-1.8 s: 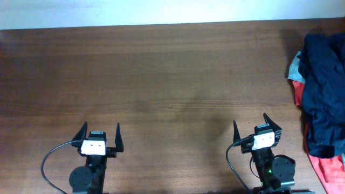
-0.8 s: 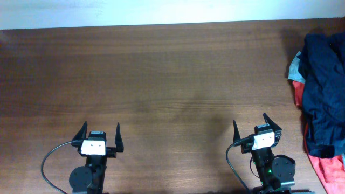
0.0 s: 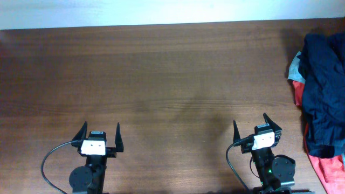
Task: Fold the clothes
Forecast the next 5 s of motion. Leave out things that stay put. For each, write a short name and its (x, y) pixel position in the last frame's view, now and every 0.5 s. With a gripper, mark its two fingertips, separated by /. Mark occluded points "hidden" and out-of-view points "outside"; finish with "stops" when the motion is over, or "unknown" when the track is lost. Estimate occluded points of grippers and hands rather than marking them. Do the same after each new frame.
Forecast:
robot's right gripper: (235, 121)/(263, 114) (235, 121)/(263, 114) (235, 121)/(263, 114) (235, 121)/(263, 114) (235, 121)/(263, 114) (235, 121)/(263, 114) (235, 118)/(264, 111) (262, 101)/(303, 93) (254, 48)/(293, 36) (266, 46)/(299, 40) (305, 45)/(336, 46)

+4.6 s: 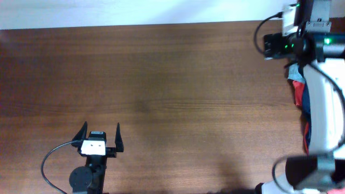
navy blue shorts: (326, 94) (326, 94) (326, 94) (326, 94) (326, 94) (326, 94) (326, 94) (326, 94) (326, 94) (325, 91) (318, 81)
robot's right gripper: (274, 45)/(307, 41) (306, 45)/(337, 47) (297, 49)/(325, 47) (316, 53)/(316, 53) (339, 16)/outside (294, 54)/(317, 52) (326, 39)/(335, 38) outside (318, 34)/(341, 33) (314, 53)/(314, 53) outside

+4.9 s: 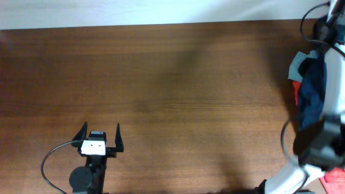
navy blue shorts: (323, 82) (290, 68) (192, 95) (194, 99) (195, 101) (194, 99) (196, 94) (204, 85) (211, 76) (210, 74) (207, 73)
robot's left gripper: (87, 123)/(117, 124) (87, 123)/(117, 124) (87, 123)/(117, 124) (87, 123)/(117, 124) (87, 123)/(117, 124) (88, 118)/(119, 122) (94, 97)/(125, 106) (102, 61)/(129, 68) (115, 72)/(137, 71) (139, 77)/(155, 77) (146, 79)/(150, 78)
robot's right gripper: (342, 25)/(342, 25) (280, 4)/(280, 3) (186, 54)/(186, 54) (186, 64)/(186, 64) (184, 61)/(185, 61) (184, 61)/(184, 60) (183, 51)/(184, 51) (201, 34)/(201, 34) (211, 32)/(211, 32) (205, 30)/(205, 29) (202, 29)/(202, 29)

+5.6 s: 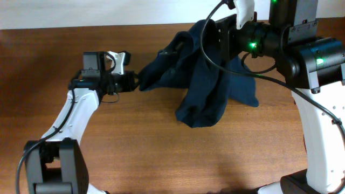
navy blue shorts: (203, 73) (191, 87) (190, 98) (186, 99) (186, 100) (186, 101) (186, 102) (186, 102) (187, 103) (190, 106) (194, 109)
robot's left gripper: (140, 79)/(140, 79) (125, 60)/(125, 60) (119, 50)/(119, 50) (117, 63)/(117, 63) (131, 72)/(131, 72) (138, 75)/(138, 75) (138, 79)/(138, 79) (138, 87)/(138, 87) (138, 87)/(138, 87) (139, 86)/(139, 86) (138, 81)/(138, 81)
robot's right gripper: (204, 29)/(204, 29) (221, 50)/(222, 50) (221, 67)/(221, 67) (218, 70)/(219, 70) (209, 66)/(225, 61) (203, 55)/(220, 53) (191, 49)/(207, 47) (176, 53)/(191, 49) (186, 60)/(200, 56) (216, 70)/(216, 70) (227, 75)/(227, 75)

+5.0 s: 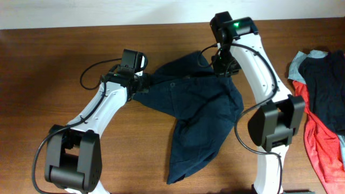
robot's right gripper: (227, 75)/(227, 75) (215, 104)/(215, 104) (215, 114)/(230, 112) (218, 97)/(237, 96) (213, 93)/(233, 93) (215, 89)/(235, 89) (211, 94)/(231, 92) (208, 99)/(229, 97) (214, 102)/(234, 99) (216, 101)/(236, 98) (216, 106)/(235, 104)

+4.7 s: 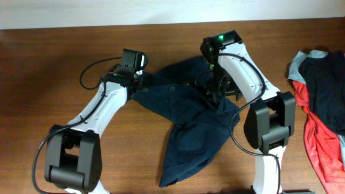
navy blue shorts: (189, 113) (189, 113) (189, 113) (189, 112) (189, 112) (189, 112) (183, 98) (175, 76) (166, 53) (170, 78) (175, 108)
robot's left gripper: (135, 79)/(140, 79) (135, 79)/(140, 79) (135, 79)/(140, 79) (127, 68)/(141, 69) (125, 71)/(139, 73) (124, 74)/(138, 75) (131, 79)/(131, 79) (105, 23)/(105, 23) outside (55, 55)/(55, 55) (87, 43)/(87, 43)
robot's right gripper: (216, 103)/(236, 100) (224, 105)/(231, 104) (232, 104)/(232, 104) (232, 104)/(232, 104) (232, 104)/(232, 104) (232, 104)/(232, 104) (232, 104)/(233, 104) (236, 70)/(236, 70) (282, 58)/(282, 58) (306, 85)/(306, 85) (280, 81)/(280, 81)

